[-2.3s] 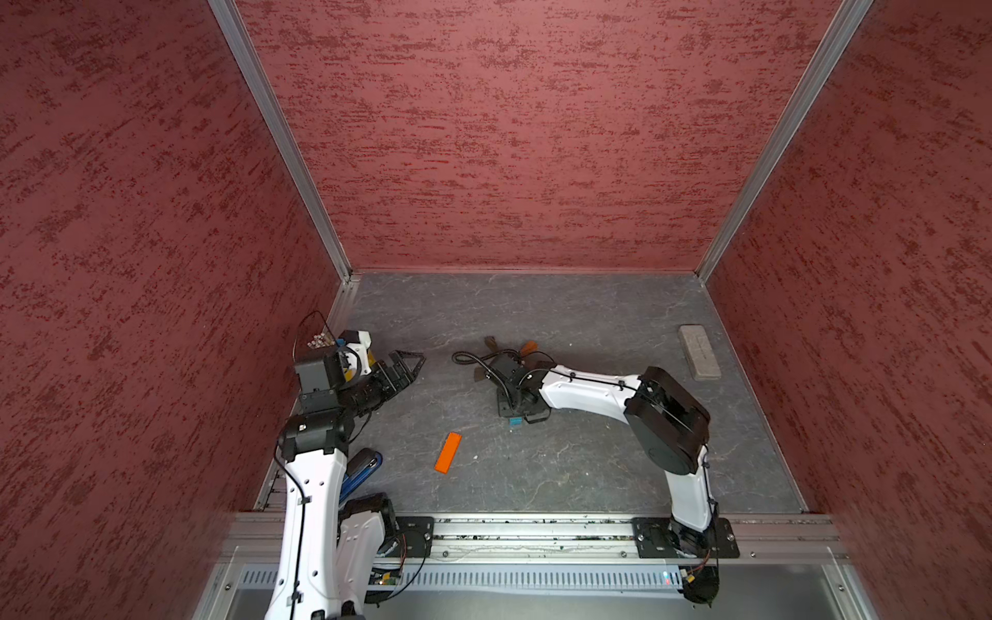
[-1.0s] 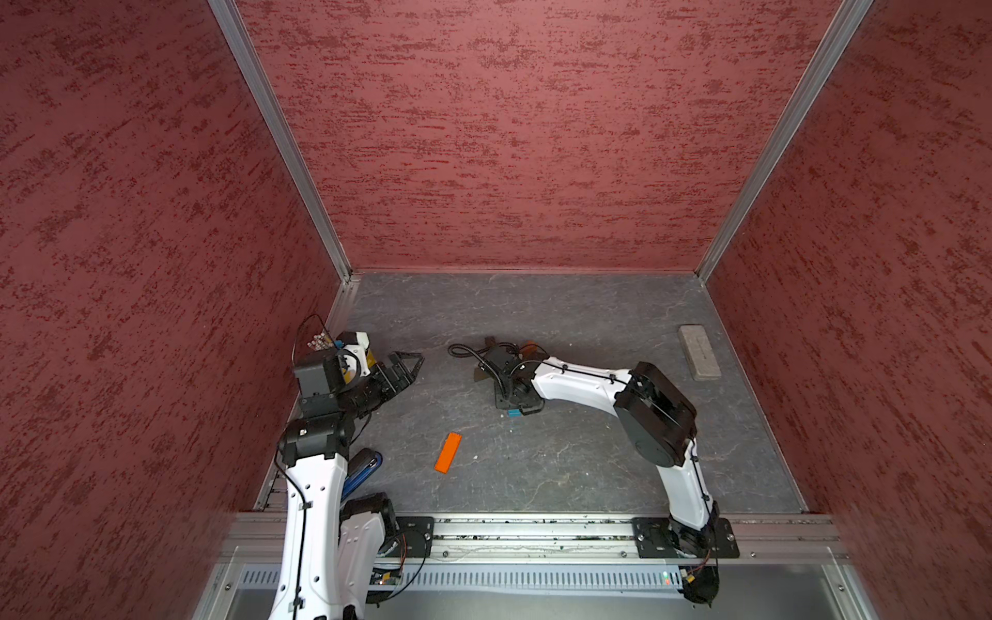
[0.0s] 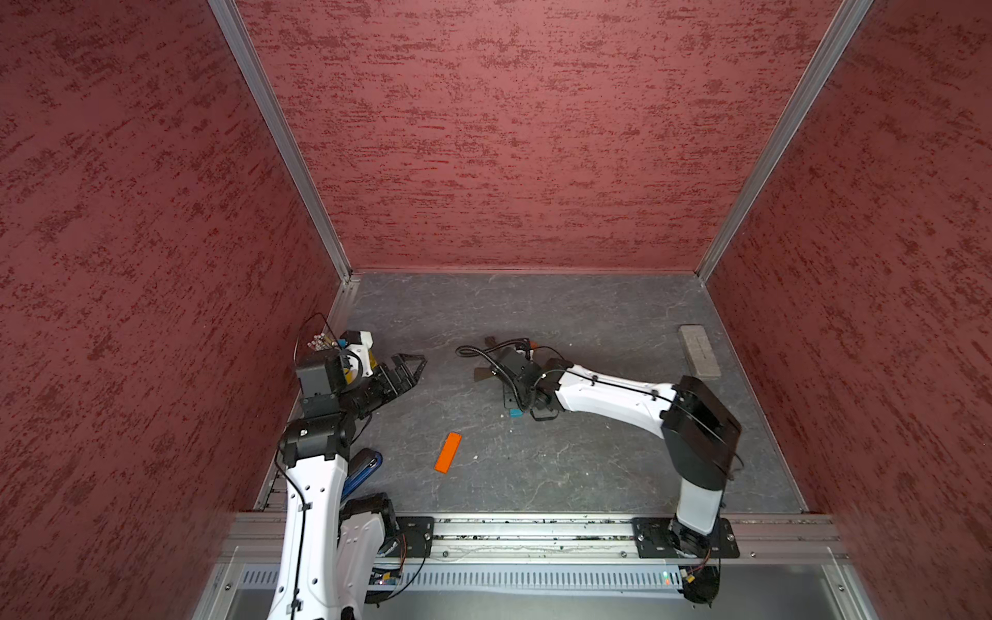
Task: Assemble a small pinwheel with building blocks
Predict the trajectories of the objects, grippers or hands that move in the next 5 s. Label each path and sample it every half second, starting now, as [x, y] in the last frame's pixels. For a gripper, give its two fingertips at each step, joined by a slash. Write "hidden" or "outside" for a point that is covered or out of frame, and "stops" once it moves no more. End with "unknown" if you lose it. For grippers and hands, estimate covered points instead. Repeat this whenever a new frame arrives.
robot's left gripper: [398, 376]/[425, 359] [424, 383]/[462, 386] [378, 377]/[422, 370] [380, 380]/[423, 373] [383, 380]/[425, 374] stops

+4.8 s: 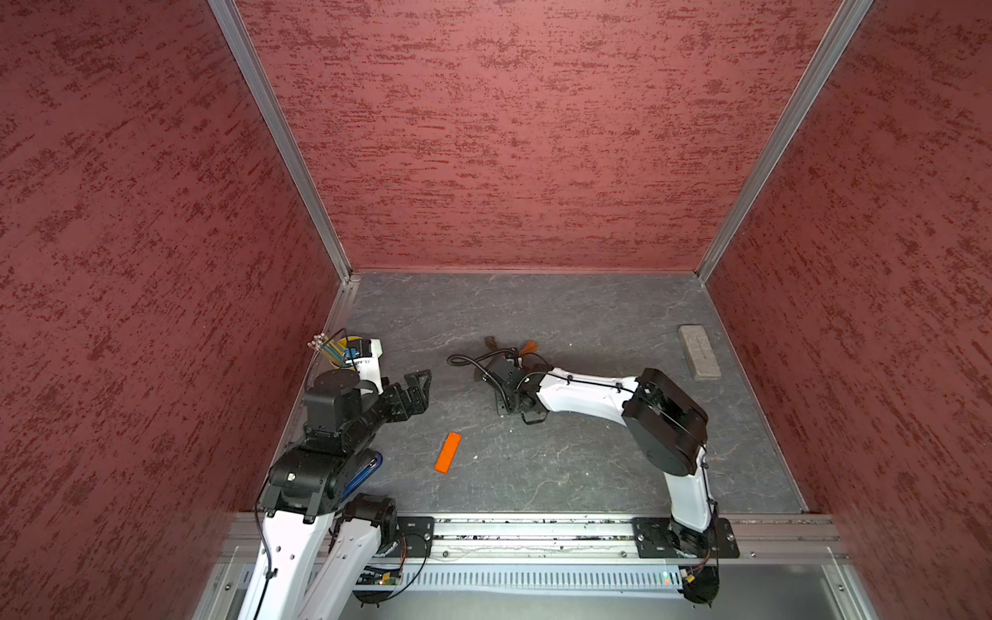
robot's left gripper: [389, 379]/[430, 373] [389, 379]/[430, 373] [392, 378]/[432, 373] [392, 377]/[432, 372] [392, 378]/[432, 372] [393, 378]/[432, 372] [396, 377]/[435, 372] [433, 402]/[472, 404] [426, 444]/[463, 447] [435, 450]/[465, 450] [442, 450]/[465, 450]
robot's right gripper: [508, 399]/[520, 397] [507, 400]/[523, 398] [510, 395]/[526, 394] [510, 395]/[521, 394] [508, 395]/[521, 394] [506, 395]/[520, 394] [507, 392]/[522, 391] [528, 371]/[550, 368] [556, 375]/[580, 371] [554, 395]/[585, 386] [559, 399]/[589, 388]

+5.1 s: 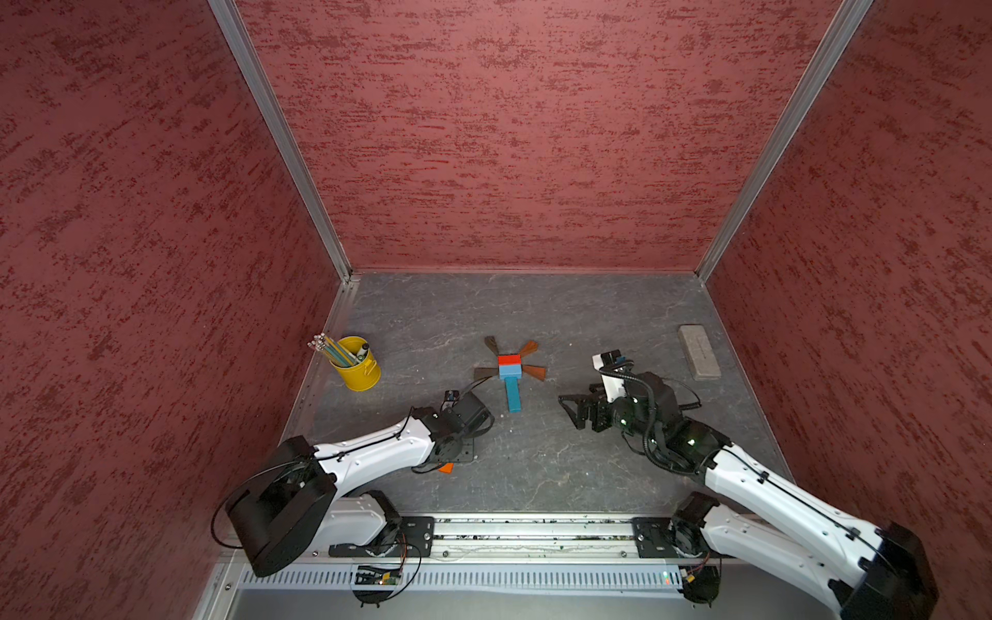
orange rectangular block: [453, 454] [471, 456] [474, 456] [480, 453] [496, 448] [513, 442] [515, 438] [516, 432] stops
robot's left gripper: [445, 450]/[466, 450] [477, 447]/[491, 447] [498, 442]/[516, 445] [463, 455]/[483, 457] [483, 455]/[495, 457] [509, 446]/[521, 446] [510, 440]/[522, 440] [510, 437]/[523, 436] stops
robot's right gripper: [560, 399]/[589, 388] [569, 395]/[598, 383] [575, 399]/[604, 386] [572, 401]/[601, 389] [572, 401]/[601, 390] [577, 405]/[606, 388] stops

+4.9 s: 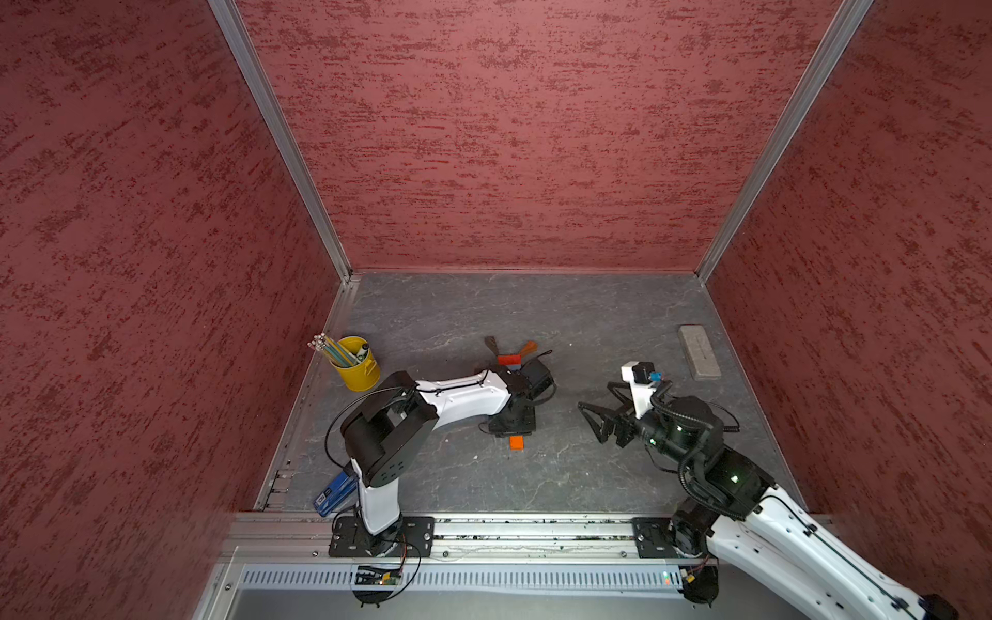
robot's left gripper: [508, 432]/[523, 431] [509, 428]/[523, 427] [510, 428]/[522, 427] [510, 427]/[522, 427] [508, 426]/[524, 425] [508, 426]/[524, 425] [507, 425]/[522, 424] [498, 422]/[536, 421] [445, 374]/[485, 370] [368, 380]/[407, 371] [384, 353]/[421, 349]
robot's right gripper: [578, 405]/[607, 387] [578, 405]/[606, 387] [578, 407]/[606, 388] [578, 407]/[606, 388] [578, 407]/[606, 388] [577, 406]/[605, 388] [577, 406]/[605, 388] [578, 406]/[606, 388] [574, 395]/[607, 381] [639, 366]/[681, 370] [652, 350]/[691, 354]

